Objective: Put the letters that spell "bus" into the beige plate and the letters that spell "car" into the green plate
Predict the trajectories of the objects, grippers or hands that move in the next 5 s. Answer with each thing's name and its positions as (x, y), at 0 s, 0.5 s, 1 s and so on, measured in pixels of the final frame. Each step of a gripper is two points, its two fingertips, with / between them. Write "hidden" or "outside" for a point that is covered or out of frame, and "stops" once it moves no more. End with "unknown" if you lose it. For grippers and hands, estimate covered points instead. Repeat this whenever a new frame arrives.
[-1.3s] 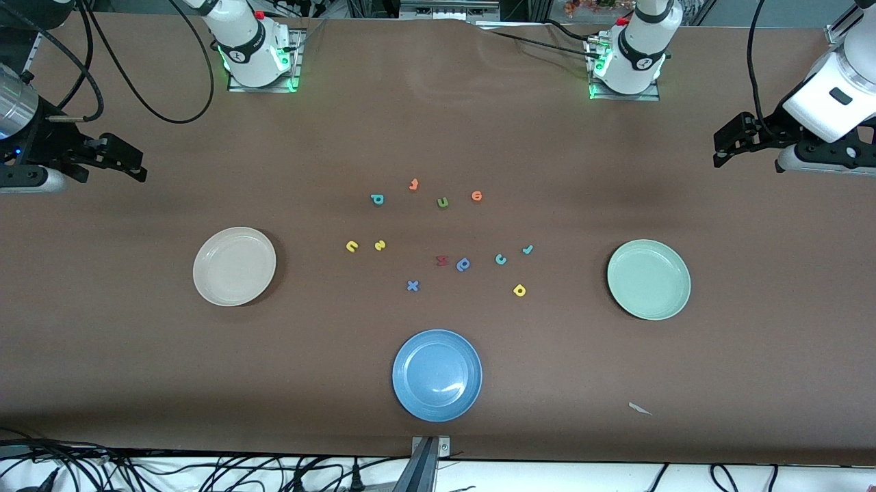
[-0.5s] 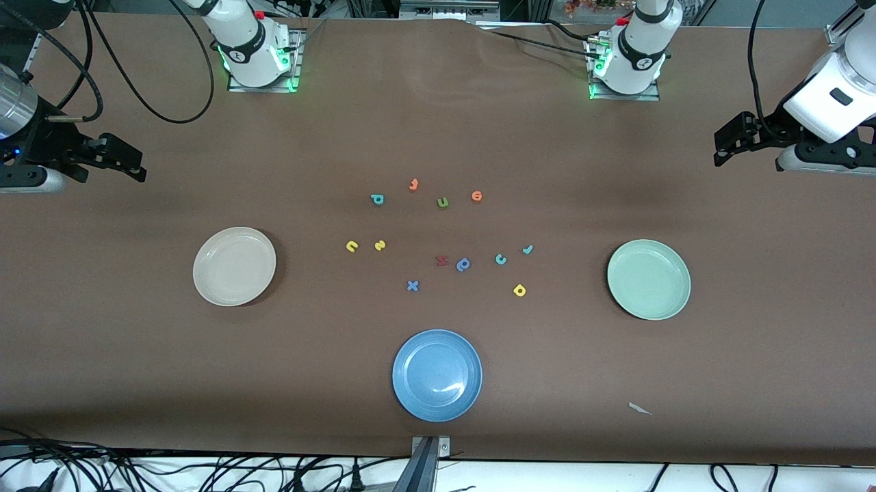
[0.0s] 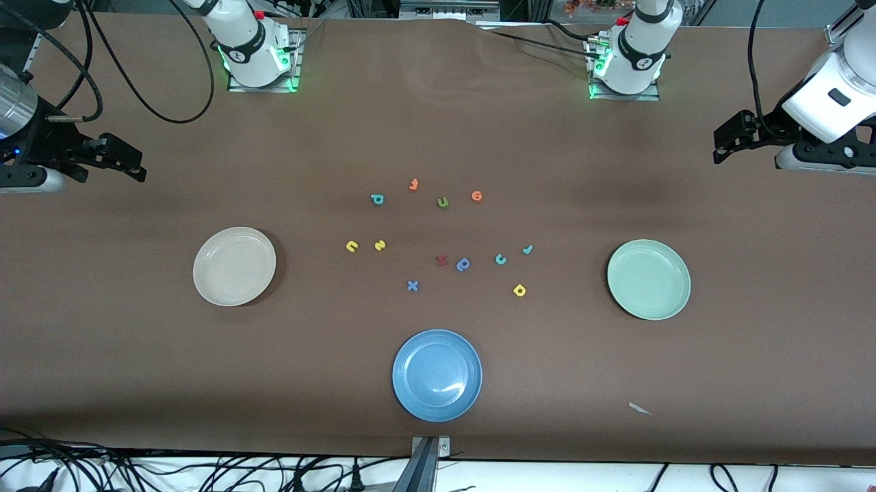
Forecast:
robot's left gripper: (717, 158)/(773, 163) (718, 158)/(774, 162) (718, 158)/(774, 162) (718, 158)/(774, 162) (718, 158)/(774, 162) (719, 158)/(774, 162) (719, 158)/(774, 162) (719, 158)/(774, 162) (718, 157)/(774, 162) (695, 180)/(745, 184) (634, 204)/(681, 213)
robot's right gripper: (89, 178)/(142, 177) (89, 178)/(142, 177) (89, 178)/(142, 177) (89, 178)/(142, 177) (89, 178)/(142, 177) (89, 178)/(142, 177) (89, 178)/(142, 177) (89, 178)/(142, 177) (89, 178)/(142, 177) (90, 179)/(143, 178) (134, 186)/(185, 186)

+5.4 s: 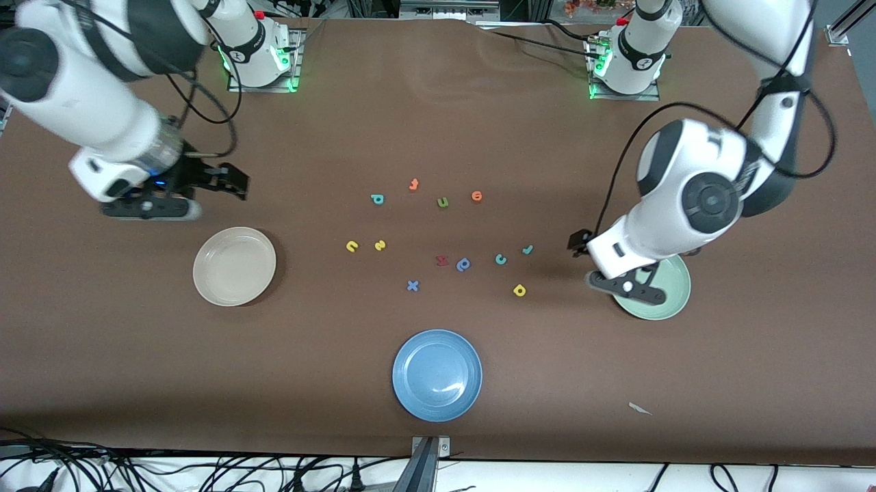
yellow letter a: (519, 290) (519, 290) hidden hidden hidden hidden hidden hidden hidden hidden (627, 282)
robot's left gripper: (578, 251)/(620, 263) (533, 278)/(570, 291) (517, 284)/(545, 296) (510, 288)/(532, 297) (516, 291)/(527, 296) (535, 289)/(545, 293) (615, 286)/(626, 290) (620, 278)/(639, 286) (558, 260)/(596, 269) (528, 247)/(555, 253) (522, 243)/(546, 249)
robot's right gripper: (192, 195)/(239, 196) (292, 204)/(334, 207) (343, 219)/(381, 220) (357, 230)/(392, 226) (362, 245)/(396, 240) (370, 246)/(396, 242) (372, 247)/(392, 244) (372, 248)/(387, 245) (374, 248)/(385, 246) (373, 248)/(383, 246) (307, 266)/(318, 265)

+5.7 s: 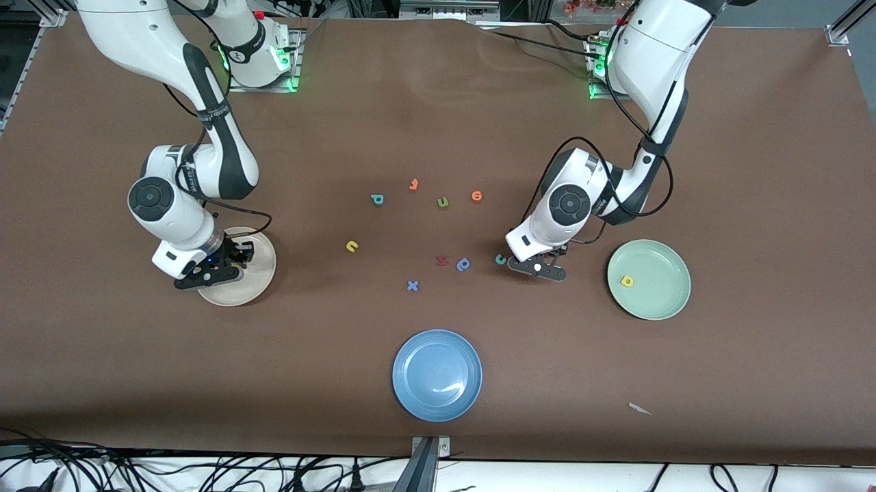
robot's left gripper: (521, 248)/(537, 252) (525, 250)/(531, 252) (539, 254)/(546, 256) (620, 268)/(628, 270) (631, 265)/(650, 271) (561, 251)/(598, 255) (499, 247)/(535, 253) (500, 258)/(529, 267) (487, 252)/(515, 261) (488, 251)/(514, 260) (497, 257)/(507, 260)
robot's right gripper: (230, 268)/(243, 266) (243, 253)/(279, 253) (315, 239)/(348, 249) (332, 242)/(362, 254) (335, 244)/(359, 254) (339, 245)/(358, 253) (341, 246)/(357, 252) (344, 247)/(355, 251) (346, 247)/(355, 250) (297, 260)/(307, 261) (228, 261)/(241, 259)

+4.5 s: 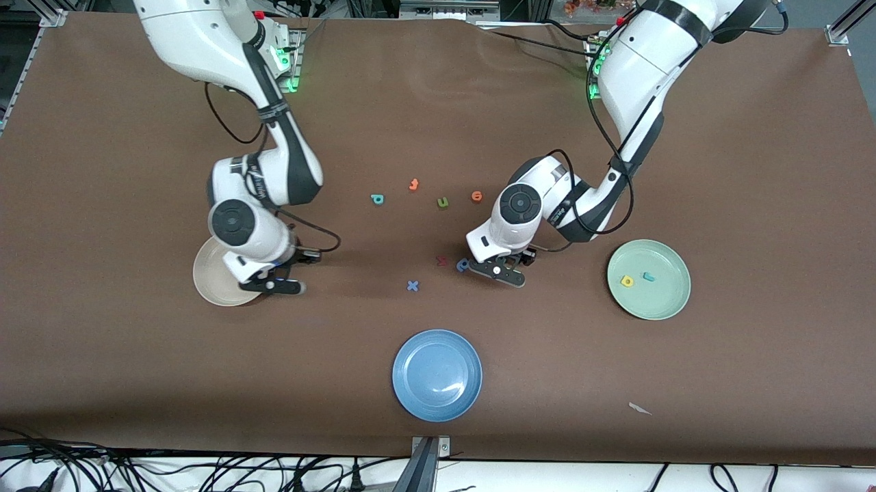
robot's left gripper: (488, 251)/(514, 260) (497, 257)/(507, 260) (544, 277)/(555, 278) (624, 271)/(636, 271) (624, 264)/(646, 261) (635, 257)/(677, 253) (682, 236)/(734, 240) (705, 201)/(765, 210) (699, 174)/(754, 181) (701, 168)/(756, 176) (709, 176)/(764, 182)
robot's right gripper: (296, 260)/(307, 261) (227, 261)/(241, 259) (256, 249)/(290, 250) (321, 220)/(355, 227) (351, 199)/(383, 207) (355, 198)/(384, 204) (361, 197)/(385, 202) (364, 198)/(383, 202) stops

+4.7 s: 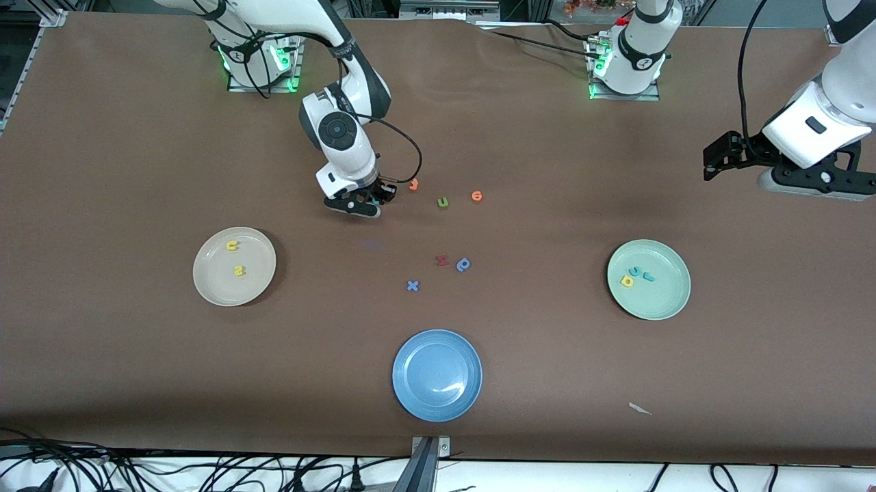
robot's right gripper: (369, 200)/(381, 202) (369, 200)/(381, 203) (357, 213)/(370, 215) (268, 249)/(282, 247) (232, 259)/(254, 253) (236, 260)/(273, 255) (237, 244)/(277, 243) (172, 200)/(217, 200) (123, 153)/(176, 152) (101, 150)/(155, 151) (93, 151)/(147, 152)

